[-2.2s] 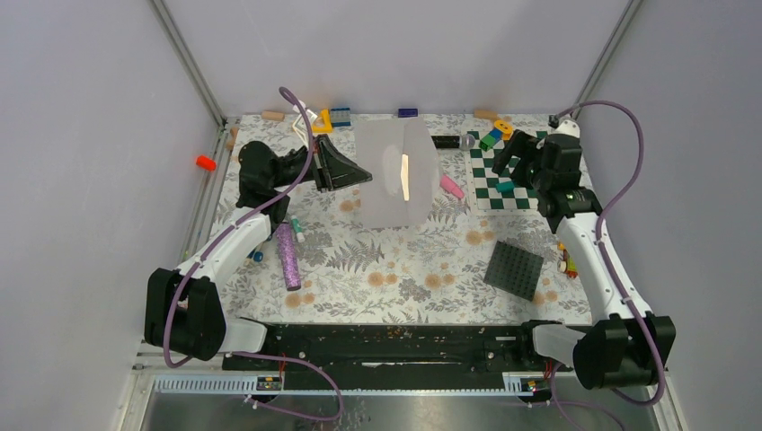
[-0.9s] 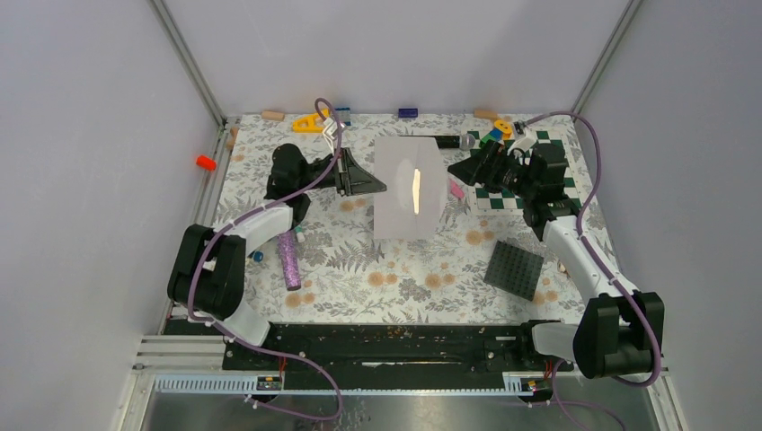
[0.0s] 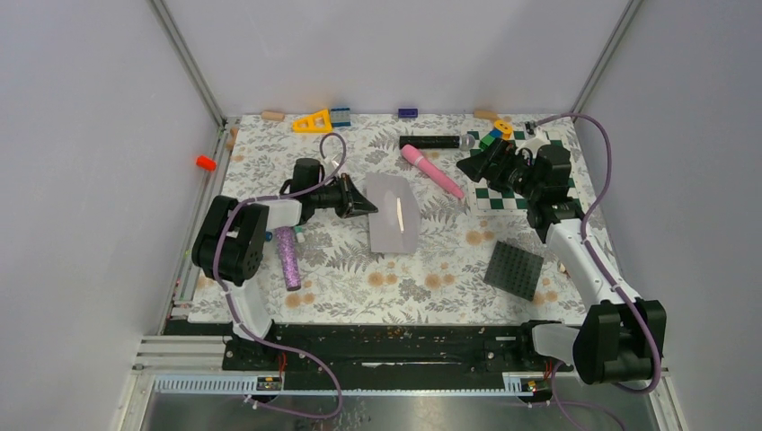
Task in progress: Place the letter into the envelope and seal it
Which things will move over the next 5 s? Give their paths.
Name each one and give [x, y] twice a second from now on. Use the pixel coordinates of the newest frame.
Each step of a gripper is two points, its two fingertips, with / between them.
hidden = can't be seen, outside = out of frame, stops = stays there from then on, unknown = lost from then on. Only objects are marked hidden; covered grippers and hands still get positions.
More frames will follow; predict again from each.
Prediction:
robot's left gripper: [377, 209]/[377, 208] [367, 217]/[373, 213] [355, 214]/[374, 202] [321, 151]/[344, 152] [238, 179]/[270, 179] [227, 195]/[259, 193] stops
robot's right gripper: [459, 162]/[479, 169] [459, 162]/[480, 169] [459, 164]/[479, 171] [432, 164]/[455, 164] [340, 182]/[364, 170] [312, 214]/[335, 201] [311, 221]/[335, 208] [309, 230]/[333, 215] [309, 234]/[333, 218] [299, 231]/[323, 215] [299, 227]/[324, 212]

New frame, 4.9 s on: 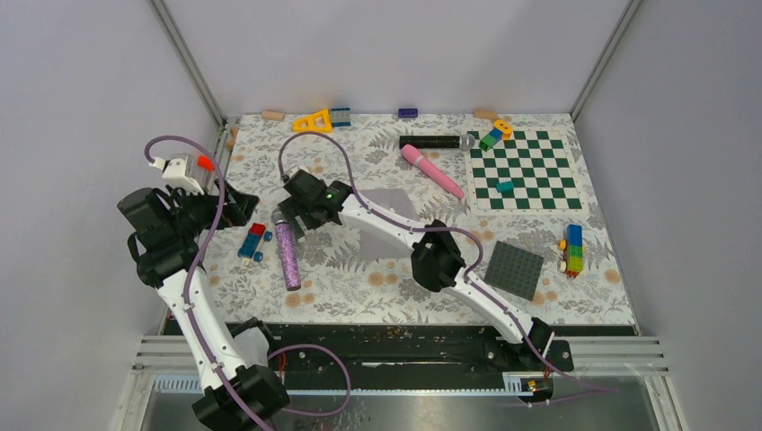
green and white glue stick: [296, 229] [296, 229] [296, 229] [296, 229] [296, 229] [296, 229] [296, 229] [296, 229] [303, 230] [328, 235] [340, 238]
small white glue cap: [300, 237] [300, 237] [300, 237] [300, 237] [300, 237] hidden hidden hidden hidden [343, 245] [344, 248]
robot's right gripper: [299, 230]/[324, 215] [301, 228]/[326, 213] [303, 223]/[328, 208] [298, 223]/[325, 210] [293, 229]/[320, 216] [292, 232]/[318, 219] [294, 235]/[317, 224] [300, 235]/[313, 229] [315, 233]/[316, 233] [331, 246]/[347, 241] [332, 236]/[347, 232]

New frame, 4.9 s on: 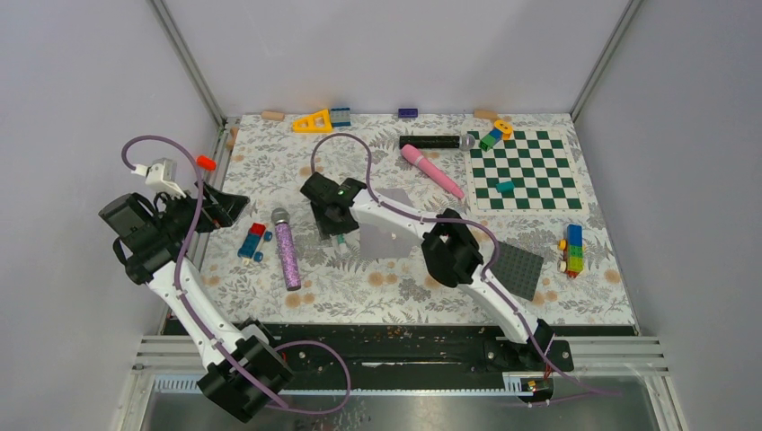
green and white glue stick: [339, 238] [340, 239] [359, 201] [417, 178] [447, 174] [443, 172] [432, 169] [428, 169] [425, 172] [418, 191] [416, 216]
small white glue cap: [344, 248] [345, 248] [363, 210] [418, 187] [443, 183] [439, 180] [428, 179] [424, 179] [420, 182] [410, 199] [407, 221]
robot's left gripper: [220, 201]/[246, 196] [219, 201]/[245, 196] [248, 195]/[273, 197] [346, 152]/[365, 167] [412, 182]/[424, 187] [423, 185]/[432, 188] [429, 192]/[438, 193] [432, 192]/[435, 192] [430, 194]/[432, 195] [410, 208]/[411, 212] [406, 234]/[406, 239]
robot's right gripper: [329, 236]/[346, 231] [337, 234]/[342, 232] [342, 207]/[347, 206] [418, 152]/[423, 153] [457, 160]/[461, 162] [445, 157]/[447, 160] [428, 162]/[429, 164] [427, 161]/[428, 162] [422, 163]/[429, 167] [433, 186]/[443, 181] [420, 208]/[426, 203]

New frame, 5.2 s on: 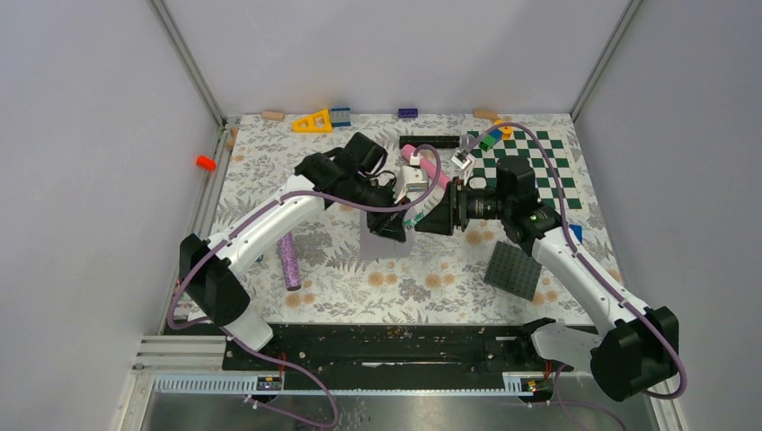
green and white glue stick: [417, 219] [418, 226] [421, 221] [425, 212] [425, 209] [425, 207] [426, 206] [428, 205] [439, 200] [447, 199] [449, 199]
small white glue cap: [407, 224] hidden hidden [414, 214] [414, 211] [414, 208] [412, 207] [404, 205] [377, 195] hidden hidden
robot's left gripper: [406, 234]/[406, 239] [409, 239]/[410, 245] [405, 230]/[408, 250] [395, 197]/[404, 222] [406, 202]/[414, 220] [411, 205]/[416, 216] [413, 209]/[415, 213] [404, 206]/[406, 210] [374, 196]/[377, 200] [321, 214]/[323, 219] [311, 231]/[313, 236]
robot's right gripper: [415, 226]/[421, 220] [415, 229]/[419, 225] [417, 228]/[419, 226] [427, 211]/[428, 210] [428, 205]/[428, 205] [427, 205]/[428, 205] [427, 206]/[427, 206] [429, 204]/[429, 204] [438, 200]/[440, 200] [448, 199]/[451, 198] [451, 198]/[454, 197]

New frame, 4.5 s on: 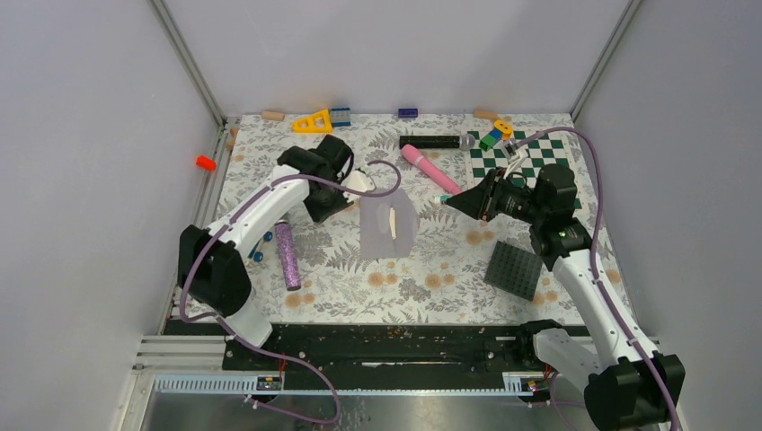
green and white glue stick: [448, 199] [450, 199] [450, 199] [450, 199] [438, 206] [426, 213] [423, 219] hidden hidden hidden hidden
robot's left gripper: [318, 216]/[321, 221] [311, 232]/[313, 237] [315, 237]/[316, 242] [315, 228]/[322, 249] [329, 171]/[345, 205] [387, 184]/[399, 215] [416, 206]/[423, 238] [419, 212]/[424, 231] [417, 213]/[422, 230] [418, 222]/[420, 228] [418, 220]/[419, 226]
robot's right gripper: [448, 199]/[451, 198] [451, 198]/[454, 197] [451, 198]/[454, 197] [451, 198]/[454, 197] [448, 200]/[450, 199] [427, 213]/[427, 212] [419, 219]/[419, 218] [419, 220]/[419, 219] [418, 220]/[419, 219] [419, 219]/[420, 218] [430, 213]/[431, 211]

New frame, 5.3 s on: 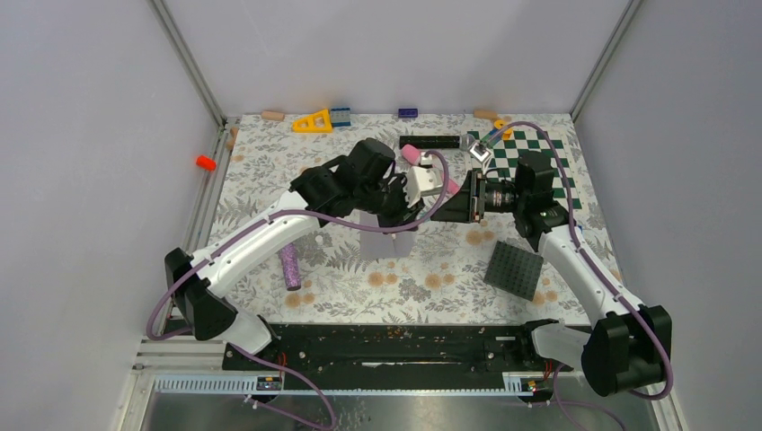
green and white glue stick: hidden hidden hidden [428, 236] [426, 240] [425, 234] [424, 236] [424, 246] [425, 255] hidden hidden
robot's left gripper: [416, 220]/[417, 226] [416, 222]/[418, 228] [416, 223]/[417, 229] [425, 240]/[425, 246] [422, 243]/[422, 249] [415, 232]/[416, 238] [418, 252]/[418, 258] [419, 262]/[419, 267] [419, 264]/[419, 269] [416, 256]/[416, 262] [407, 245]/[408, 252]
robot's right gripper: [431, 216]/[432, 216] [432, 219]/[433, 218] [432, 217]/[433, 217] [440, 236]/[440, 232] [439, 235]/[444, 215] [437, 224]/[444, 218] [452, 260]/[451, 224] [446, 276]/[441, 247] [438, 268]/[435, 255] [433, 256]/[432, 249] [423, 242]/[423, 240]

